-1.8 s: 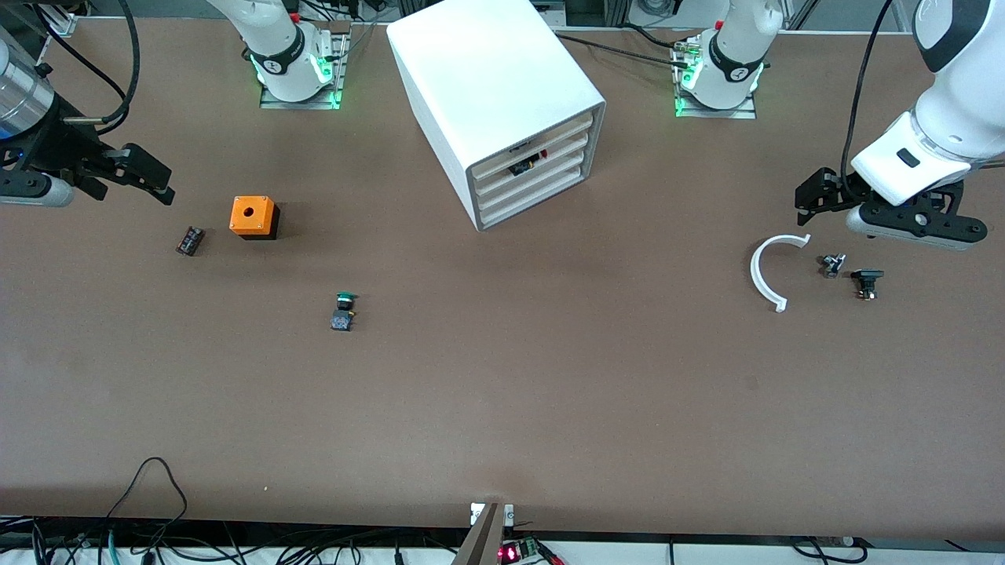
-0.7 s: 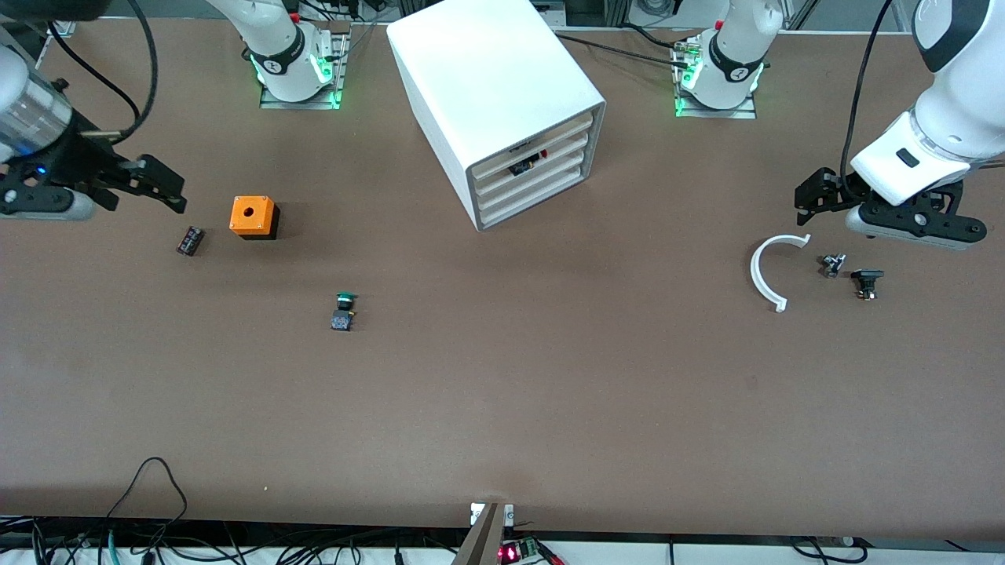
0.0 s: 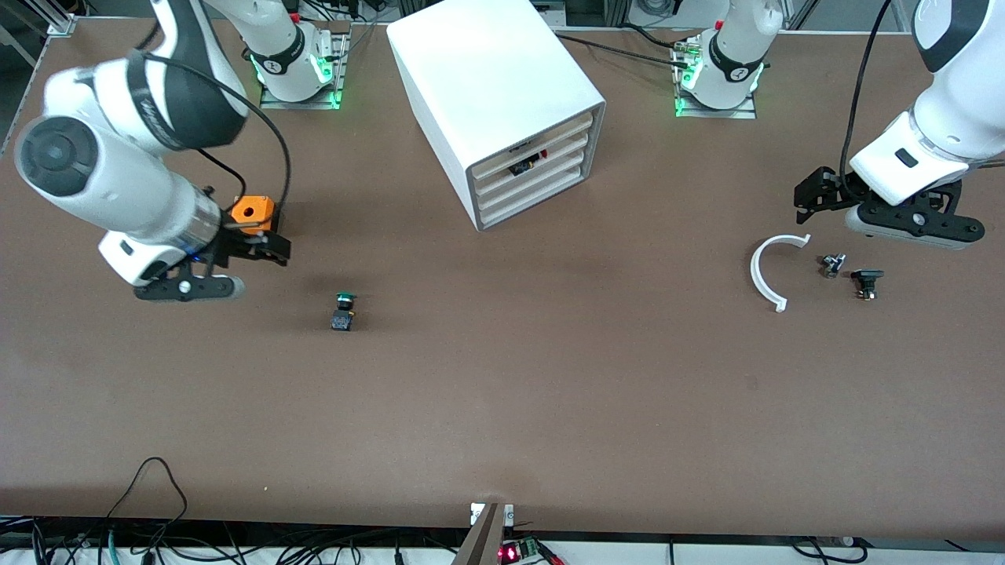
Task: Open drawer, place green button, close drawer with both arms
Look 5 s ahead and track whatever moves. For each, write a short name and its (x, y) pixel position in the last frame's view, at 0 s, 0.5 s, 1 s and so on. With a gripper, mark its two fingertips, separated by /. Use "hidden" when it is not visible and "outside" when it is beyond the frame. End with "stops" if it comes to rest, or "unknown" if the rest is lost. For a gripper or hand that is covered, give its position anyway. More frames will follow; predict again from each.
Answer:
green push button: (344, 311) (344, 311) (344, 311) (344, 311) (343, 312) (341, 313) (338, 312) (339, 297) (356, 281) (403, 267) (457, 253)
white drawer: (513, 160) (513, 160) (513, 160) (513, 160) (513, 160) (513, 160) (513, 160) (513, 160) (515, 162) (527, 176) (539, 192)
robot's left gripper: (800, 218)/(864, 230) (763, 190)/(820, 205) (671, 190)/(714, 210) (600, 208)/(637, 227) (584, 201)/(610, 220) (569, 188)/(591, 208) (556, 183)/(571, 203) (544, 166)/(553, 184) (546, 169)/(548, 174) (555, 183)/(555, 186) (577, 213)/(578, 216)
robot's right gripper: (228, 262)/(282, 261) (278, 301)/(326, 301) (304, 318)/(346, 319) (315, 321)/(355, 324) (324, 323)/(351, 325) (330, 327)/(347, 329) (324, 325)/(342, 329) (320, 307)/(340, 314) (330, 292)/(350, 301) (367, 275)/(385, 288) (435, 258)/(451, 273)

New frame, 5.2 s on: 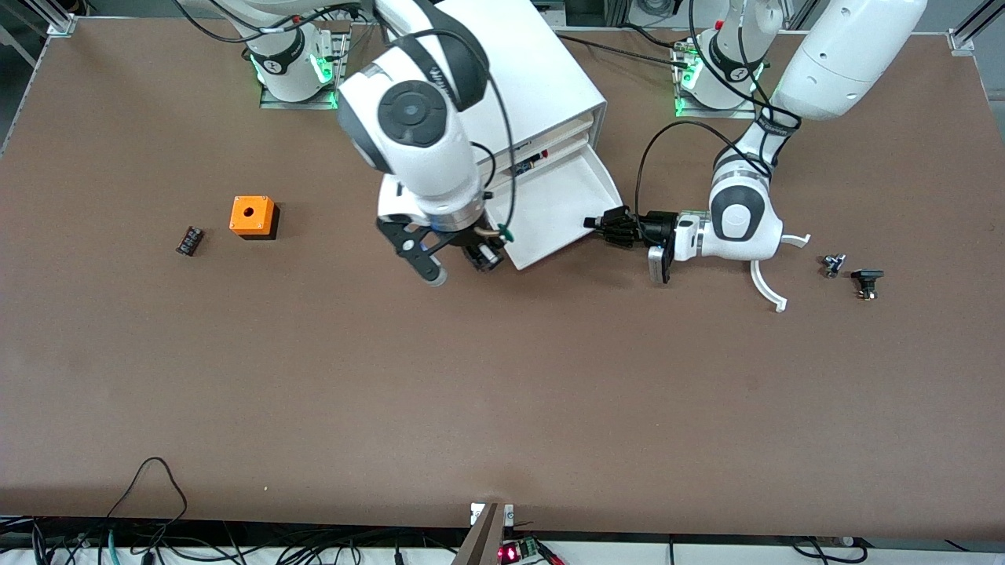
green push button: (492, 248) (533, 239) (555, 235) (560, 236) (559, 237) (559, 237) (559, 237) (559, 237) (559, 237) (554, 231) (545, 220)
robot's left gripper: (584, 224)/(585, 227) (586, 228)/(588, 233) (602, 229)/(609, 247) (622, 226)/(632, 244) (656, 222)/(667, 239) (669, 228)/(691, 238) (644, 257)/(679, 248) (598, 271)/(635, 256) (574, 273)/(610, 260) (559, 262)/(595, 250) (544, 244)/(581, 234)
robot's right gripper: (469, 251)/(484, 266) (529, 235)/(542, 249) (543, 233)/(554, 247) (548, 234)/(558, 248) (540, 234)/(562, 265) (449, 259)/(492, 283) (337, 286)/(389, 296) (248, 291)/(301, 296) (181, 272)/(237, 275) (147, 222)/(206, 226) (113, 192)/(172, 199)

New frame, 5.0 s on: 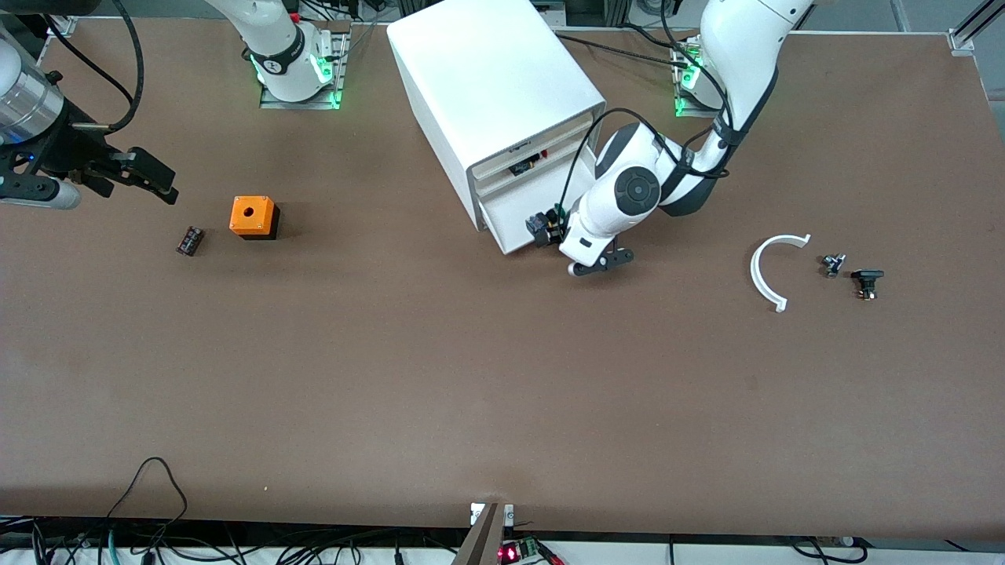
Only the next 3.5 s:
green push button: (545, 220) (533, 202) (523, 187) stops
white drawer: (535, 188) (524, 172) (515, 162) stops
robot's left gripper: (544, 243)/(580, 233) (536, 225)/(573, 215) (522, 208)/(559, 197) (517, 200)/(553, 189) (532, 210)/(571, 198) (599, 227)/(648, 224) (693, 232)/(748, 242) (803, 217)/(862, 225)

